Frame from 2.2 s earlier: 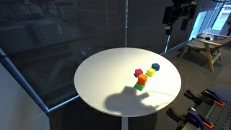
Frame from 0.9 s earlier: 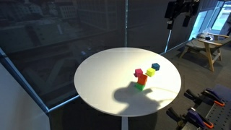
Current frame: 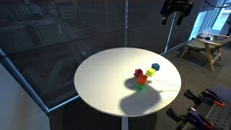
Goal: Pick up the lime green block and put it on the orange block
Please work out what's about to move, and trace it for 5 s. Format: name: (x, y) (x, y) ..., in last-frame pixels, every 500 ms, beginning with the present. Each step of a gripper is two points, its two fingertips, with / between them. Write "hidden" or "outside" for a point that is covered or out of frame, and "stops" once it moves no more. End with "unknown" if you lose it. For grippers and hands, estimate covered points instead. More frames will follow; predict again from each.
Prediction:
gripper: (178, 26)/(164, 26) (171, 31)/(158, 31) (166, 36)/(154, 36) (166, 42)/(154, 43) (166, 45)/(155, 46) (164, 47)/(154, 48) (163, 48)/(153, 49) (163, 49)/(152, 51) (159, 55)/(149, 56) (159, 57)/(149, 59) (160, 60)/(150, 62)

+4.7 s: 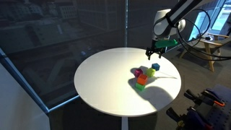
gripper: (159, 58)/(149, 60) (159, 61)/(150, 63) (159, 63)/(150, 65) (158, 63)/(150, 66) (156, 65)/(149, 68) stops

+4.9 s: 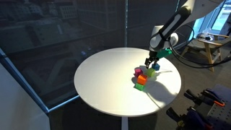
lime green block: (151, 72) (151, 72) (151, 72) (151, 72) (151, 72) (151, 72) (151, 72) (151, 72) (152, 70) (153, 67) (154, 62)
gripper: (154, 65)/(148, 68) (154, 66)/(148, 70) (154, 67)/(148, 70) (154, 68)/(147, 71) (154, 69)/(148, 72) (154, 70)/(148, 73) (153, 71)/(149, 73) (153, 70)/(149, 72) (154, 68)/(150, 70) (155, 65)/(151, 67) (157, 60)/(153, 62)

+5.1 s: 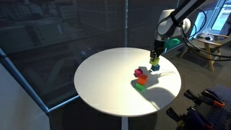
lime green block: (154, 61) (152, 62) (149, 63) (147, 64) (146, 66) (145, 67) (144, 68) (143, 70) (142, 72) (141, 74) (140, 74)
gripper: (157, 59)/(153, 61) (155, 59)/(151, 61) (151, 60)/(149, 63) (148, 62)/(146, 65) (147, 64)/(145, 67) (146, 64)/(144, 67) (145, 65)/(143, 68) (145, 67)/(143, 71) (144, 69)/(142, 73) (145, 67)/(141, 73) (145, 66)/(141, 72)

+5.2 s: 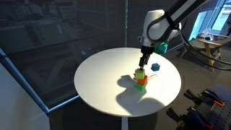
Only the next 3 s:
gripper: (146, 64)/(142, 70) (151, 61)/(146, 66) (159, 58)/(153, 62) (166, 56)/(158, 59) (166, 55)/(158, 58) (167, 54)/(158, 56) (172, 55)/(163, 59)

